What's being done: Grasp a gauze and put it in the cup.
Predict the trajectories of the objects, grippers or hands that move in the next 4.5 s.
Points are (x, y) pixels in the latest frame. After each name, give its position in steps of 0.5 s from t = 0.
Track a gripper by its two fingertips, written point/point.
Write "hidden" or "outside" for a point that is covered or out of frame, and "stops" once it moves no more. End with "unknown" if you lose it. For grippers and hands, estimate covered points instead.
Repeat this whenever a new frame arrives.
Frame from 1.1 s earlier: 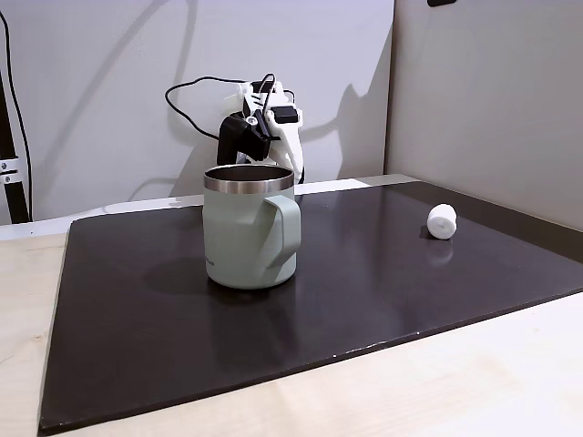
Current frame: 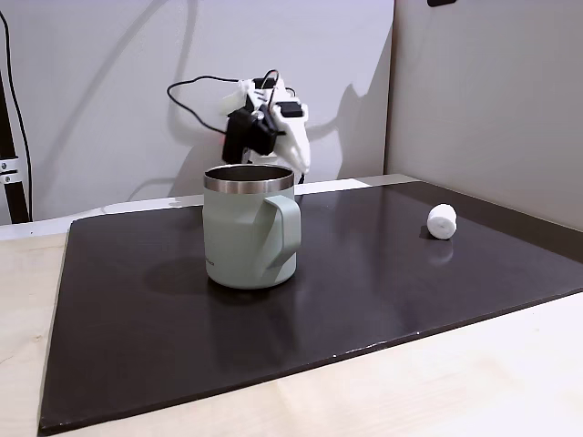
white gauze roll: (442, 221) (442, 221) (442, 221) (442, 221) (442, 221) (442, 221) (429, 219) (368, 181) (295, 133) (221, 86)
white robot gripper: (299, 175)/(306, 172) (325, 166)/(342, 161) (352, 157)/(377, 150) (385, 189)/(433, 188) (411, 213)/(463, 210) (420, 227)/(465, 227) (415, 225)/(443, 224) (360, 188)/(379, 188) (291, 142)/(304, 143) (223, 96)/(229, 99)

